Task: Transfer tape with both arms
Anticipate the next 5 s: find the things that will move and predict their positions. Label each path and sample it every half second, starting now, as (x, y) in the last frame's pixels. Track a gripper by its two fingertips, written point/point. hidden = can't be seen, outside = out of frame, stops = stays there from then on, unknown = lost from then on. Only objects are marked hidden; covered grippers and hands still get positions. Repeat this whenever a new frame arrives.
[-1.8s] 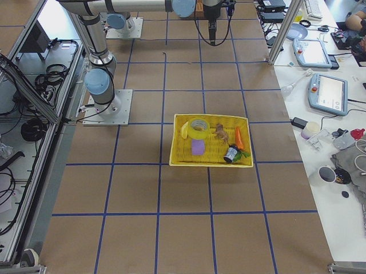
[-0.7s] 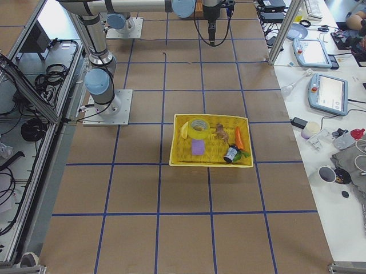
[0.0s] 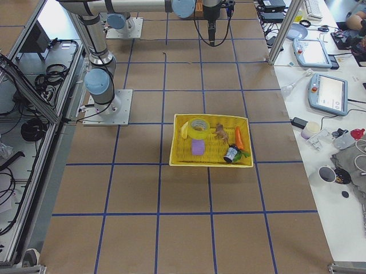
yellow tape roll: (198, 128) (198, 128) (198, 128) (198, 128) (198, 128) (198, 128) (198, 128) (199, 128) (199, 128) (206, 104) (213, 80)
robot's right gripper: (213, 33)/(212, 45) (212, 34)/(212, 45) (210, 35)/(210, 47) (207, 44)/(207, 55) (210, 69)/(214, 82) (212, 107)/(223, 120) (207, 121)/(220, 132) (204, 127)/(217, 134) (206, 130)/(210, 132) (210, 122)/(213, 124) (221, 89)/(223, 91)

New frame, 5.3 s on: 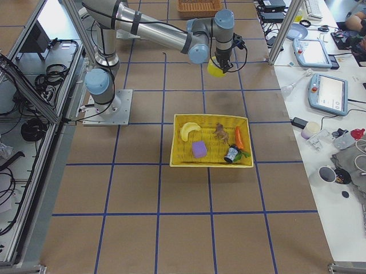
yellow tape roll: (217, 67) (211, 57) (197, 53) (186, 56) (183, 58) (180, 61) stops
robot's left gripper: outside outside outside outside outside outside outside outside (195, 3)/(197, 11) (187, 25)/(188, 33) (184, 37)/(184, 46)
robot's right gripper: (222, 70)/(224, 72) (218, 55)/(219, 57) (199, 55)/(201, 58) (184, 58)/(185, 60) (184, 57)/(186, 61) (196, 45)/(200, 55) (209, 30)/(211, 41) (211, 21)/(214, 32) stops

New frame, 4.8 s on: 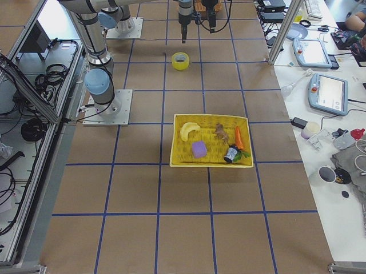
yellow tape roll: (180, 61) (180, 61) (182, 59) (186, 52) (193, 36) (202, 6) stops
robot's left gripper: (184, 34)/(184, 43) (183, 45)/(183, 52) (181, 51)/(181, 58) (183, 52)/(183, 54) (195, 30)/(195, 32) (205, 2)/(204, 3) outside outside outside outside outside

